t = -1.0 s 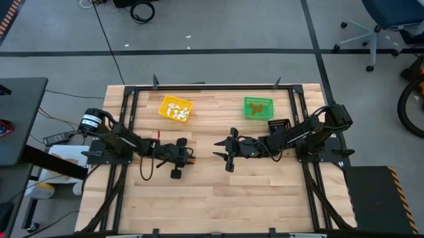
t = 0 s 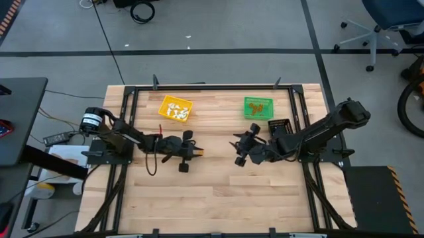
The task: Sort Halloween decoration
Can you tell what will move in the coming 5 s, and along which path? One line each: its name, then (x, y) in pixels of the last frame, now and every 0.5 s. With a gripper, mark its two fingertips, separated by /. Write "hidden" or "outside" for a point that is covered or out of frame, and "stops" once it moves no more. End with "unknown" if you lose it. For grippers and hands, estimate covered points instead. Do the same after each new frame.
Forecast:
small orange decoration: (198, 152) (207, 135) (217, 120) (233, 113) (248, 106) stops
robot's left gripper: (202, 152)/(202, 155) (211, 136)/(212, 138) (220, 120)/(220, 122) (237, 109)/(238, 111) (251, 104)/(251, 106) (254, 104)/(255, 107) (254, 99)/(256, 106) (247, 95)/(250, 101) (224, 97)/(225, 105) (191, 97)/(194, 102) (173, 102)/(175, 104)
robot's right gripper: (229, 142)/(233, 135) (240, 134)/(245, 128) (241, 137)/(246, 131) (248, 137)/(253, 131) (252, 136)/(257, 130) (252, 135)/(257, 129) (251, 121)/(257, 116) (260, 90)/(264, 87) (271, 97)/(272, 95) (279, 106)/(279, 104) (270, 116)/(271, 114)

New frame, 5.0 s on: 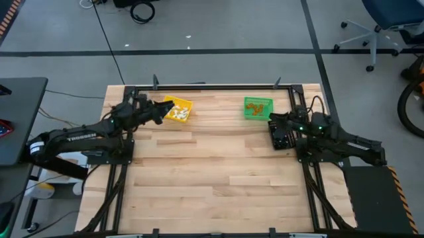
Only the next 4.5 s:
robot's left gripper: (173, 102)/(175, 104) (167, 113)/(167, 115) (162, 104)/(164, 108) stops

